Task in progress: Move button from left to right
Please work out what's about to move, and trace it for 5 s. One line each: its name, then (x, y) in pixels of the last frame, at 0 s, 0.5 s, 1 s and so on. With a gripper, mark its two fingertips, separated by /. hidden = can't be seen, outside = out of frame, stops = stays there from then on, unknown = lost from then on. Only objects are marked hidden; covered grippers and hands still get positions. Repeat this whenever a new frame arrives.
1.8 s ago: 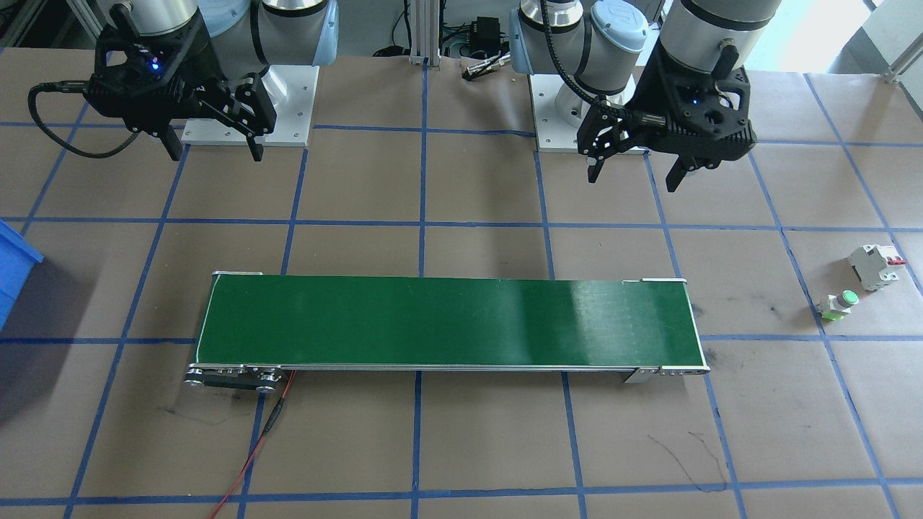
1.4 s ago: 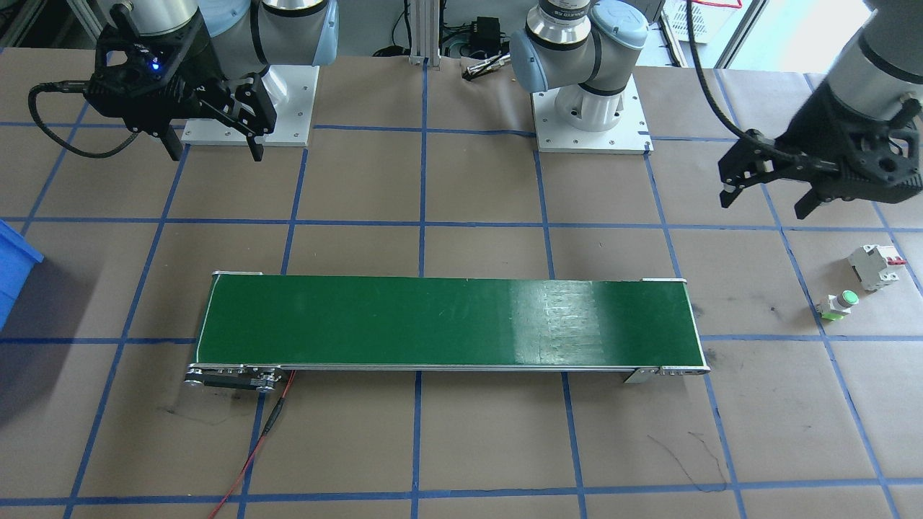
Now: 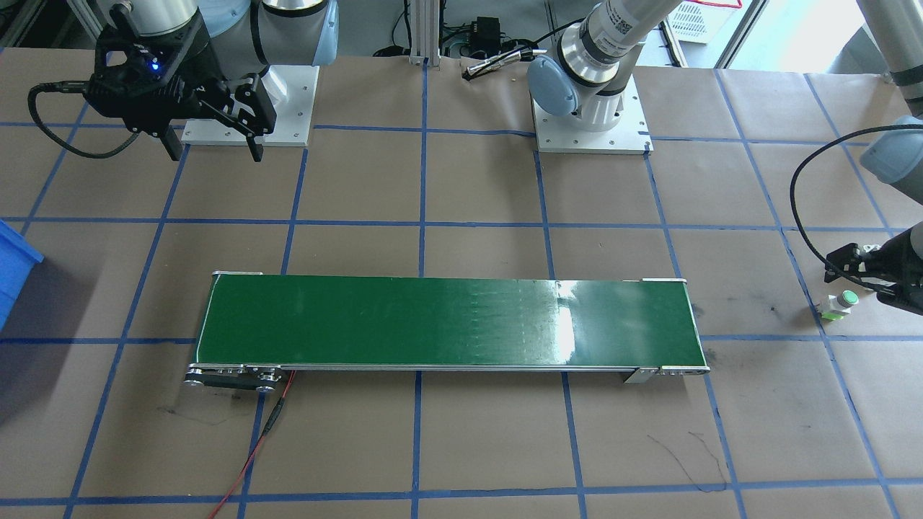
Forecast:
green push button with white base: (838, 306) (838, 306) (838, 306) (838, 306) (838, 289) (795, 295) (742, 307) (691, 317) (667, 320) (642, 323) (614, 324)
right gripper: (828, 281)/(890, 300) (820, 288)/(876, 308) (812, 295)/(863, 315) (817, 299)/(853, 313) (817, 284)/(852, 294) (774, 289)/(810, 300) (723, 301)/(757, 313) (673, 308)/(707, 321) (644, 275)/(684, 289) (614, 242)/(660, 257) (593, 219)/(646, 235)

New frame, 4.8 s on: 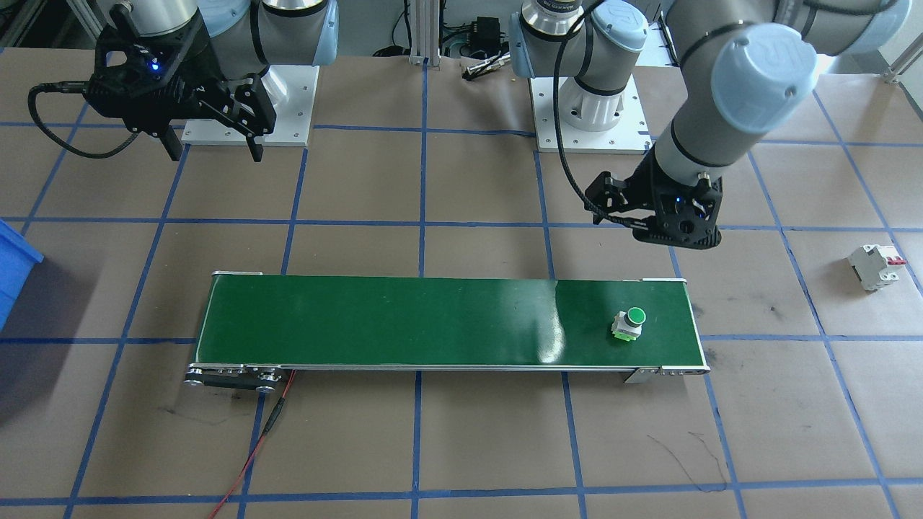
green push button with white base: (627, 324) (593, 324) (559, 323) (525, 323) (490, 322) (455, 322) (420, 321) (386, 321) (352, 320) (319, 320) (286, 321)
left gripper: (177, 159)/(258, 160) (177, 159)/(258, 160) (177, 159)/(258, 160) (180, 171)/(261, 172) (191, 214)/(269, 214) (202, 256)/(277, 256) (211, 279)/(285, 275) (219, 297)/(293, 289) (228, 315)/(302, 302) (232, 321)/(295, 311) (235, 325)/(286, 319)
right gripper: (596, 222)/(646, 238) (589, 215)/(647, 229) (583, 208)/(647, 221) (579, 204)/(648, 215) (581, 206)/(651, 218) (582, 207)/(654, 220) stops

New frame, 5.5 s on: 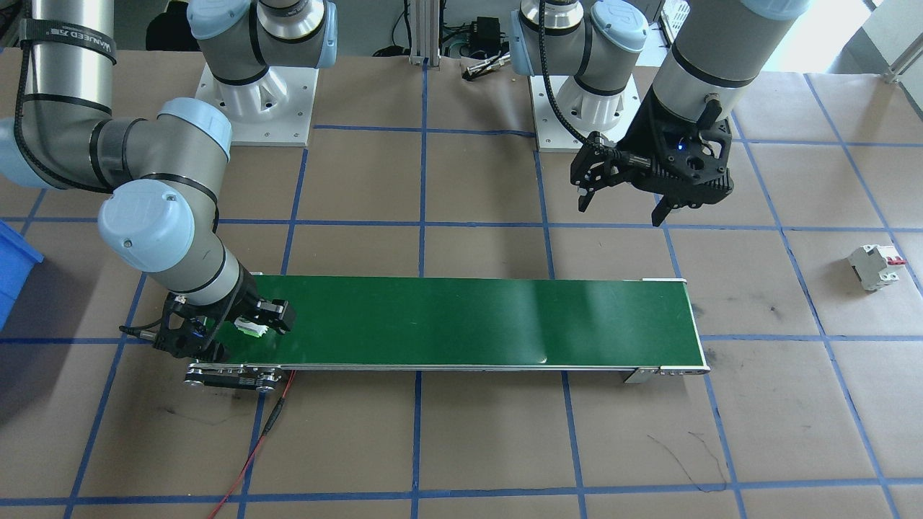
green push button with white base: (251, 321) (165, 326) hidden hidden hidden hidden hidden hidden hidden hidden hidden
left gripper: (238, 330)/(277, 327) (149, 334)/(185, 330) outside outside outside outside outside outside outside outside (98, 182)/(182, 176)
right gripper: (583, 211)/(656, 225) (575, 208)/(649, 223) (575, 207)/(650, 221) (580, 210)/(655, 221) (582, 214)/(657, 222) (587, 215)/(662, 219) (593, 215)/(668, 215) (598, 216)/(673, 213) (600, 220)/(675, 217) stops

